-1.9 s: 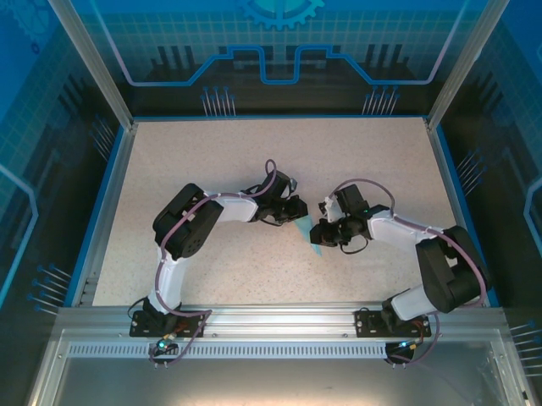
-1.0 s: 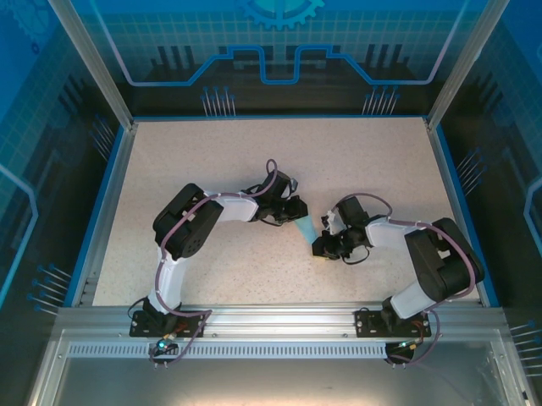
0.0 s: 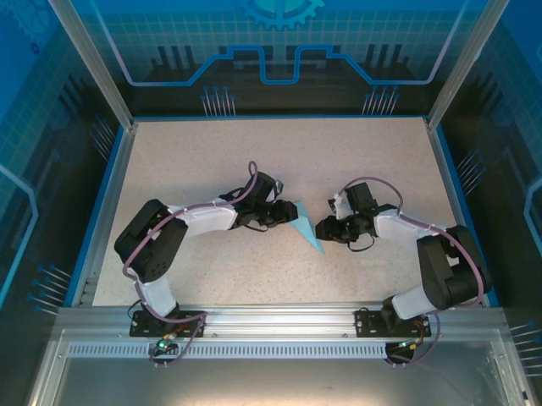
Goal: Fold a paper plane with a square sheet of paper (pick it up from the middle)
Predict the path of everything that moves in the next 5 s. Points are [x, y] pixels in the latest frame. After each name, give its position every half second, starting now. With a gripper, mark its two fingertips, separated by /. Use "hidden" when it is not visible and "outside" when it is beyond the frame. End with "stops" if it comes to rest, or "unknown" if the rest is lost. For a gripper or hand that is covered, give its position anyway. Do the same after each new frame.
robot's left gripper: [287, 219]/[296, 216] [283, 225]/[293, 221] [286, 225]/[300, 219] [286, 224]/[305, 218] [288, 225]/[312, 218] [289, 231]/[305, 227] [291, 230]/[292, 230] [289, 227]/[290, 227] [287, 227]/[288, 227] [287, 227]/[288, 227] [283, 229]/[283, 229]
robot's right gripper: [315, 235]/[323, 237] [312, 233]/[319, 234] [312, 234]/[318, 235] [318, 235]/[325, 236] [321, 236]/[329, 237] [320, 237]/[328, 237] [314, 234]/[321, 234] [304, 231]/[314, 230] [304, 226]/[315, 225] [301, 230]/[312, 229] [293, 235]/[303, 234]

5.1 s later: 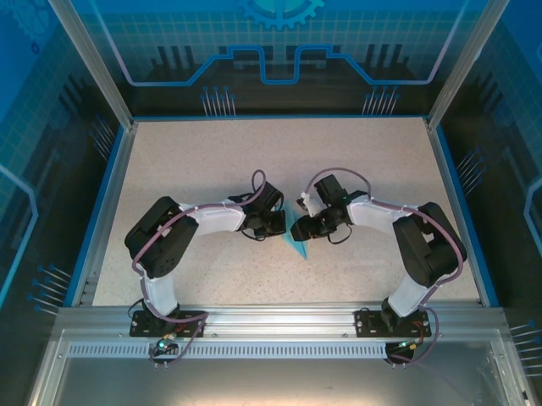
light blue paper plane: [293, 227] [293, 227] [293, 227] [294, 217] [295, 207] [293, 205] [291, 206] stops
robot's left gripper: [281, 231]/[282, 231] [282, 231]/[284, 230] [282, 231]/[284, 230] [282, 229]/[285, 228] [270, 219]/[277, 217] [249, 219]/[257, 216] [249, 219]/[257, 216] [248, 221]/[257, 218] [247, 221]/[256, 218] [235, 215]/[248, 211] [174, 208]/[205, 199]
robot's right gripper: [293, 237]/[302, 235] [292, 242]/[303, 238] [291, 243]/[305, 238] [297, 240]/[302, 237] [303, 223]/[303, 223] [297, 220]/[299, 220] [293, 222]/[298, 221] [293, 221]/[295, 221] [290, 219]/[295, 218] [295, 196]/[313, 194] [359, 195]/[391, 196]

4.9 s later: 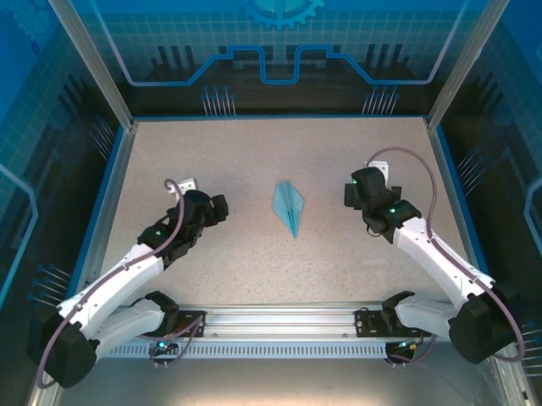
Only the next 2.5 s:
robot's left gripper: [188, 208]/[218, 200] [150, 212]/[180, 202] [169, 197]/[199, 195] [176, 192]/[204, 191] stops
robot's right gripper: [355, 189]/[386, 191] [352, 199]/[380, 195] [348, 196]/[375, 190] stops

